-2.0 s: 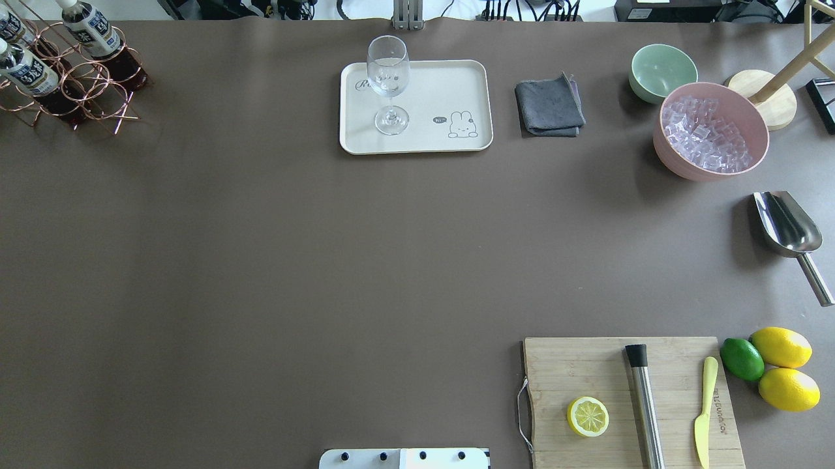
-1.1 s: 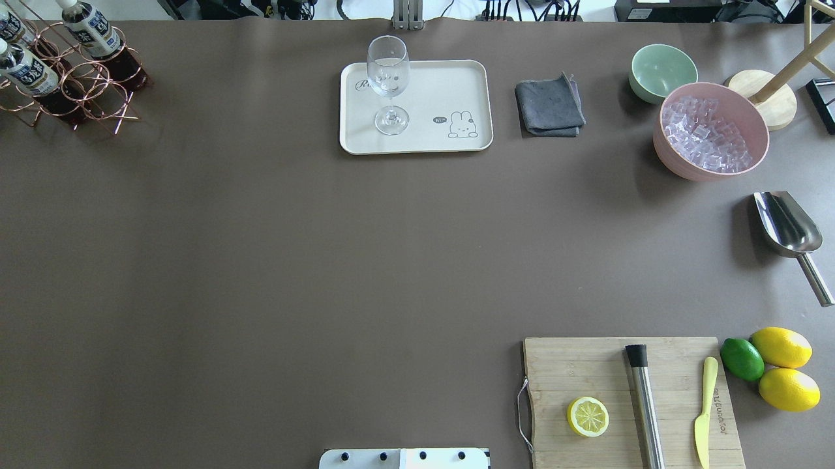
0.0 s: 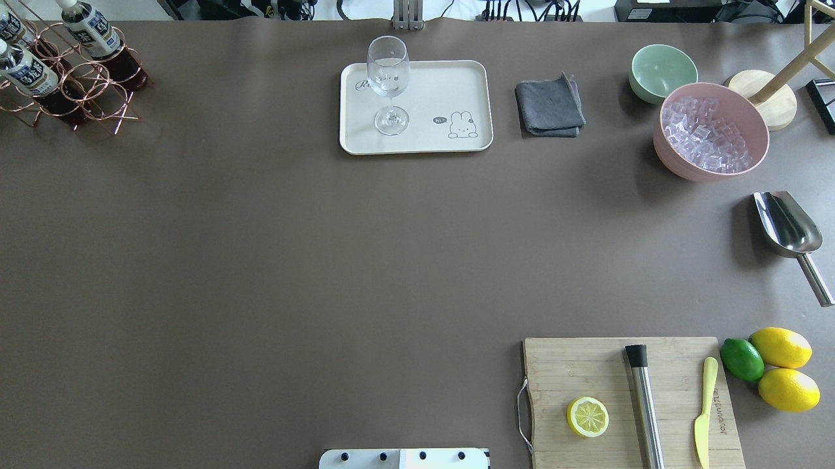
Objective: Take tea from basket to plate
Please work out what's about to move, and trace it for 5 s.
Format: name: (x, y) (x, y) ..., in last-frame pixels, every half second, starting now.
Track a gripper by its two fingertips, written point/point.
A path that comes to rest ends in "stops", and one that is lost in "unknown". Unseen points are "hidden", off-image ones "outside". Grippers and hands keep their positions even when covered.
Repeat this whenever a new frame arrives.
copper wire basket: (68, 74) (68, 74) (68, 74) (68, 74) (68, 74) (68, 74) (68, 73) (60, 67) (72, 55) (134, 112) (235, 194)
tea bottle with white cap: (104, 44) (104, 44) (104, 44) (104, 44) (104, 44) (104, 44) (104, 43) (94, 37) (108, 22) (190, 72) (294, 157)
tea bottle with white cap: (42, 82) (42, 82) (42, 82) (42, 82) (42, 82) (41, 81) (41, 80) (29, 68) (38, 54) (121, 118) (229, 205)
tea bottle with white cap: (23, 40) (23, 40) (23, 40) (23, 40) (23, 40) (23, 40) (23, 39) (14, 34) (22, 23) (80, 69) (182, 153)
robot's left gripper: outside outside outside outside outside outside outside outside outside (42, 18)/(44, 2) (189, 122)/(192, 107)
robot's right gripper: outside outside outside outside outside outside outside outside (804, 150)/outside (716, 162)/(746, 139) (657, 138)/(680, 109)

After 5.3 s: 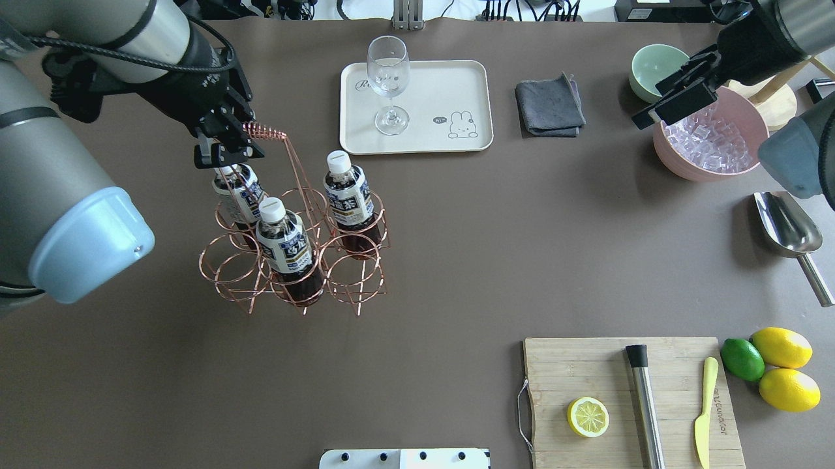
copper wire basket: (294, 240) (325, 239) (360, 236) (391, 233) (382, 234) stops
tea bottle with white cap: (351, 206) (377, 204) (409, 198) (438, 194) (432, 206) stops
tea bottle with white cap: (290, 253) (319, 254) (356, 251) (388, 249) (378, 254) stops
tea bottle with white cap: (243, 202) (272, 202) (303, 203) (331, 205) (325, 207) stops
robot's left gripper: (262, 161)/(263, 146) (342, 206)/(343, 190) (372, 195)/(372, 180) stops
robot's right gripper: (635, 123)/(657, 92) (610, 105)/(624, 63) (593, 105)/(601, 49) (582, 113)/(588, 53) (545, 133)/(555, 78) (506, 158)/(520, 108) (457, 202)/(473, 152) (432, 222)/(448, 171) (425, 215)/(441, 165) (415, 207)/(430, 161) (416, 198)/(425, 170)

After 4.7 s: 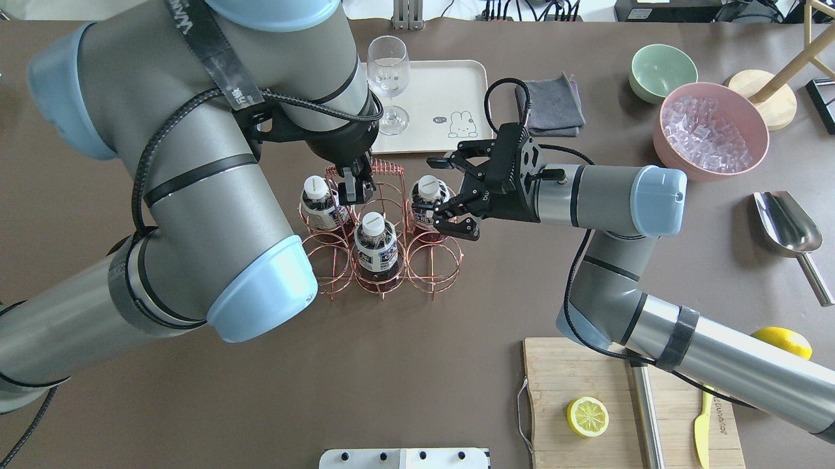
copper wire basket: (382, 234) (382, 234) (382, 233) (384, 232) (384, 235) (367, 226) (334, 208) (302, 191) (234, 164) (160, 151) (79, 94)
tea bottle with white cap: (431, 206) (431, 204) (432, 192) (442, 163) (479, 90) (483, 73) (476, 72) (468, 70) (459, 73) (457, 77) (453, 82)
tea bottle with white cap: (377, 249) (377, 249) (379, 247) (380, 247) (379, 249) (361, 241) (329, 224) (297, 207) (222, 180) (147, 164) (48, 97)
tea bottle with white cap: (324, 206) (324, 206) (324, 207) (324, 208) (326, 208) (309, 200) (276, 184) (242, 168) (175, 133) (105, 110) (14, 55)
robot's left gripper: (368, 194)/(368, 180) (369, 195)/(368, 180) (369, 195)/(369, 181) (369, 196)/(369, 182) (369, 197)/(368, 182) (365, 197)/(364, 182) (328, 174)/(327, 159) (245, 131)/(245, 115) (131, 93)/(135, 78) (23, 48)/(30, 35) outside
robot's right gripper: (415, 205)/(428, 163) (417, 191)/(423, 172) (420, 169)/(427, 150) (444, 96)/(452, 77) (486, 15)/outside outside (481, 13)/(494, 2) (461, 34)/(474, 23) (453, 40)/(467, 30) (449, 48)/(463, 38) (444, 55)/(471, 34)

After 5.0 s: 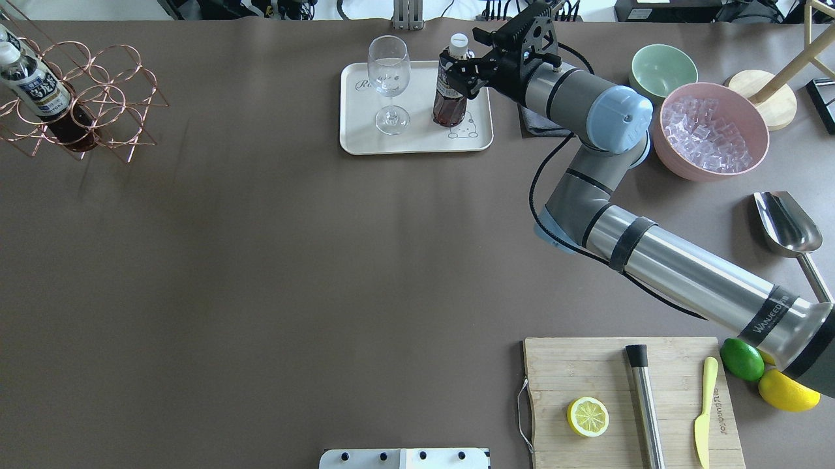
copper wire basket: (78, 94) (76, 74) stops
tea bottle with white cap: (47, 96) (48, 77) (39, 71) (41, 72) (42, 77) stops
tea bottle with white cap: (13, 55) (15, 37) (16, 32) (19, 33) stops
robot's right gripper: (444, 55)/(471, 34) (447, 52)/(484, 22) (458, 53)/(490, 22) (482, 34)/(513, 6) (578, 56)/(607, 24) (707, 104)/(740, 82) (789, 154)/(830, 144) (821, 192)/outside outside outside outside

